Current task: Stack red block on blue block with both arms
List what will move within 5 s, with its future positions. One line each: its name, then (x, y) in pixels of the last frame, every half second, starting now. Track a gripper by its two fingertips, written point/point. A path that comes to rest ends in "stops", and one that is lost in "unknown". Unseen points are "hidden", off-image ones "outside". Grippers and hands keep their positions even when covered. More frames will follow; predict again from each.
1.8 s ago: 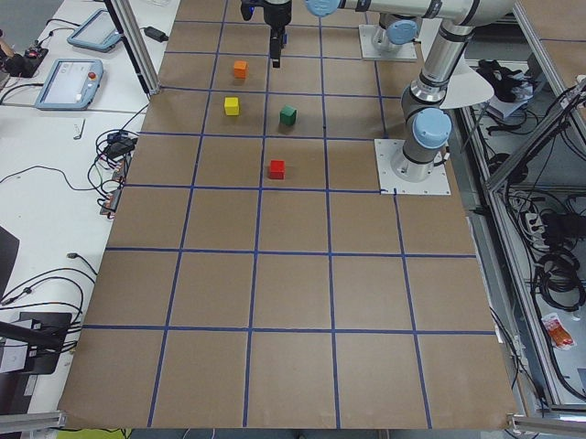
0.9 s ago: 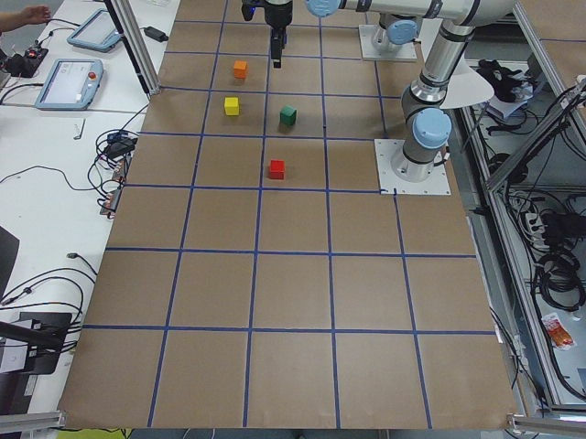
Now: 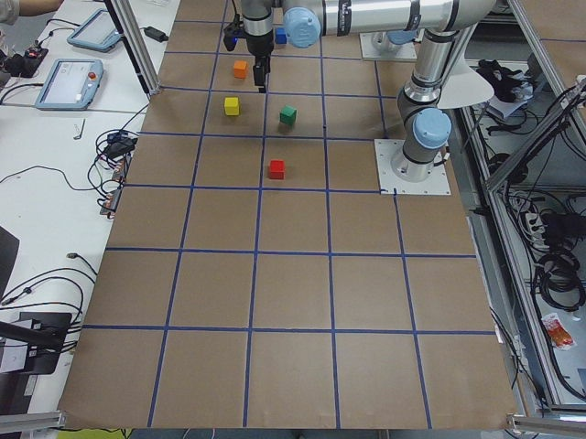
red block: (277, 169) (277, 169) (277, 169) (277, 169) (276, 164) (272, 140) (269, 116) (272, 95) (281, 81) (280, 90) (280, 89)
robot's left gripper: (263, 93)/(268, 74) (255, 124)/(260, 104) (260, 153)/(265, 134) (271, 168)/(276, 148) (274, 177)/(280, 158) (273, 175)/(276, 164) (264, 133)/(267, 123) (273, 91)/(274, 81) (282, 86)/(282, 77) (281, 91)/(283, 81) (272, 87)/(275, 72)

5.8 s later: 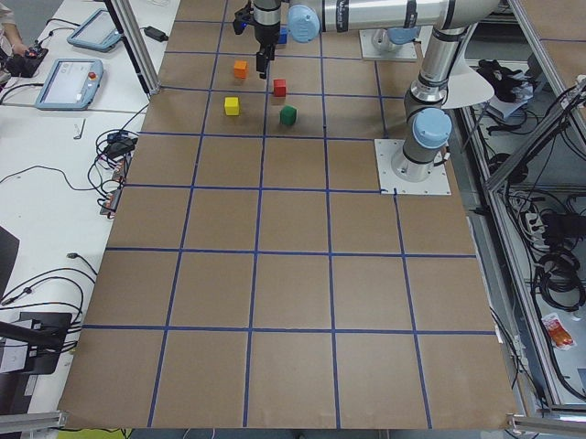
red block: (279, 88) (279, 88) (279, 88) (279, 88) (279, 88) (279, 88) (279, 88) (278, 80) (275, 66) (272, 51) (272, 40)
robot's left gripper: (264, 78)/(272, 61) (264, 67)/(271, 49) stops
robot's right gripper: (278, 12)/(281, 2) (279, 30)/(281, 20) (275, 57)/(277, 46) (275, 76)/(277, 64) (278, 84)/(279, 72) (284, 89)/(285, 76) (284, 90)/(285, 77) (282, 92)/(283, 80) (282, 91)/(282, 83) (275, 70)/(276, 63) (271, 32)/(273, 26)

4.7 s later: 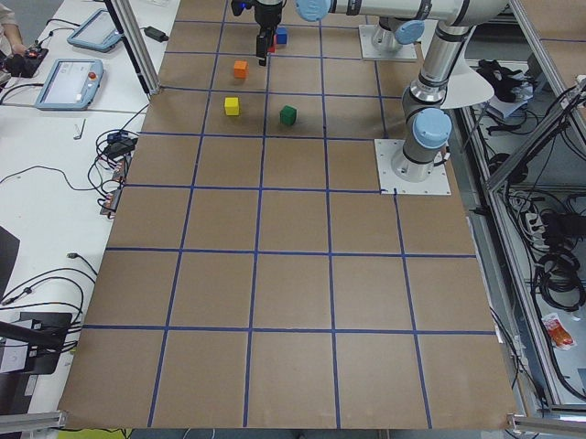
red block: (270, 44) (273, 36) (276, 29) (279, 21) (280, 24) stops
robot's right gripper: (271, 49)/(273, 42) (271, 24)/(273, 17) (278, 18)/(278, 11) (282, 24)/(281, 18) (283, 28)/(282, 22) (284, 28)/(283, 22) (284, 28)/(283, 22) (284, 28)/(283, 22) (284, 28)/(283, 19) (282, 15)/(282, 5) outside

